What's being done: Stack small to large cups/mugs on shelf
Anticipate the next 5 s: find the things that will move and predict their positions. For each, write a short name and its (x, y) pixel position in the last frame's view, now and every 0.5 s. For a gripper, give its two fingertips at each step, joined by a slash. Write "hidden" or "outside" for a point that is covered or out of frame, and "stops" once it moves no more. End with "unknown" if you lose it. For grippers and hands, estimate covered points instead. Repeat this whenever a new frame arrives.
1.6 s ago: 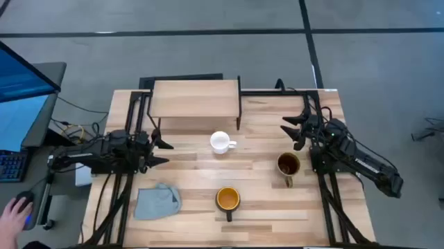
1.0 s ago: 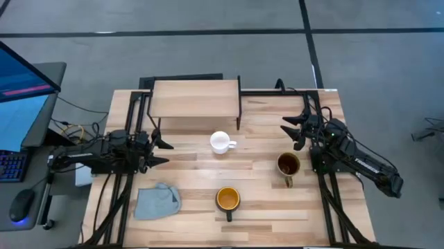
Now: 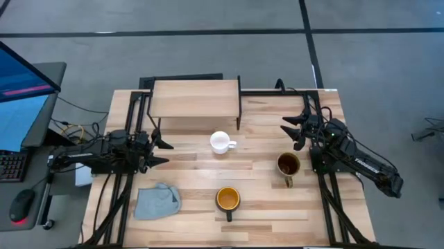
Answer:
robot's right gripper: (281, 126)/(282, 118) (281, 126)/(282, 118) (281, 126)/(282, 118) (281, 126)/(282, 118) (281, 126)/(283, 118) (281, 124)/(283, 116) (281, 125)/(283, 117) (283, 124)/(285, 116) (290, 128)/(290, 118) (294, 128)/(292, 116) (291, 131)/(288, 119)

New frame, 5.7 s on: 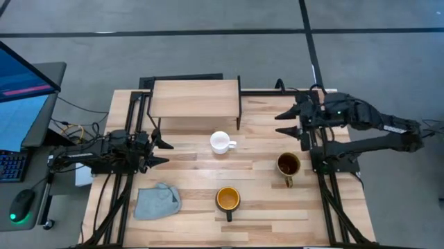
robot's left gripper: (174, 149)/(170, 160) (174, 145)/(171, 156) (173, 133)/(174, 143) stops
robot's right gripper: (276, 130)/(275, 118) (276, 137)/(275, 126) (278, 139)/(278, 129) (278, 142)/(279, 134) (279, 146)/(281, 137) (285, 150)/(289, 141) (287, 151)/(292, 142) (293, 149)/(298, 141) (298, 155)/(304, 147) (303, 177)/(311, 171) (293, 192)/(302, 187)

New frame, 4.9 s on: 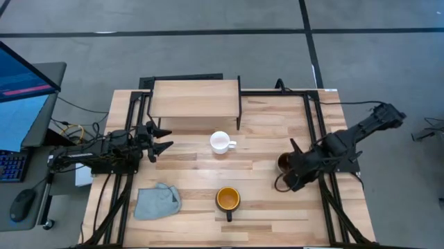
olive green mug: (288, 166) (288, 166) (288, 166) (288, 166) (285, 164) (279, 160) (273, 156) (266, 136) (257, 115) (246, 102) (239, 96)
robot's right gripper: (292, 190)/(300, 186) (289, 191)/(298, 186) (285, 188)/(295, 185) (284, 185)/(295, 182) (284, 179)/(290, 177) (285, 178)/(288, 177) (276, 171)/(279, 170) (273, 149)/(275, 148) (264, 130)/(267, 129) (254, 117)/(256, 115) (237, 107)/(240, 105)

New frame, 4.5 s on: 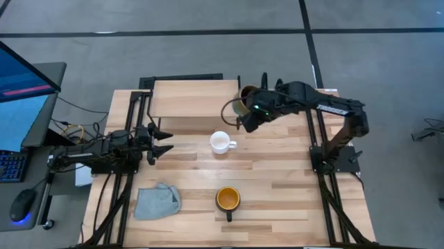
olive green mug: (246, 102) (239, 96) (233, 91) (226, 86) (229, 90) (231, 94) stops
robot's right gripper: (254, 117)/(256, 115) (237, 107)/(240, 105) (230, 105)/(233, 104) (231, 100)/(234, 99) (232, 102)/(235, 102) (234, 109)/(237, 108) (235, 111)/(237, 111) stops

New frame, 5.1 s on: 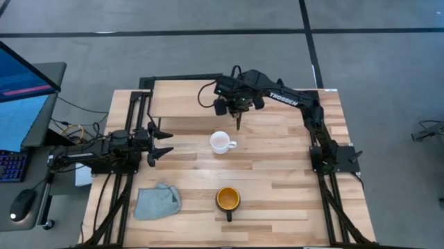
robot's right gripper: (233, 112)/(236, 112) (232, 113)/(236, 112) (232, 113)/(236, 113) (230, 113)/(234, 112) (226, 113)/(232, 112) (221, 110)/(228, 110) (221, 108)/(229, 108) (219, 107)/(227, 107) stops

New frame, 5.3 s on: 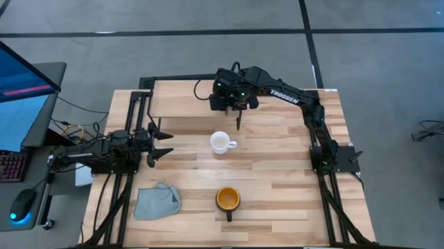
robot's right gripper: (221, 111)/(232, 111) (222, 115)/(233, 114) (218, 115)/(229, 114) (219, 115)/(229, 115) (222, 122)/(233, 121) (224, 156)/(232, 149) (229, 171)/(232, 158) (233, 173)/(235, 160) (234, 173)/(238, 160) (249, 158)/(252, 146) (252, 153)/(252, 141)

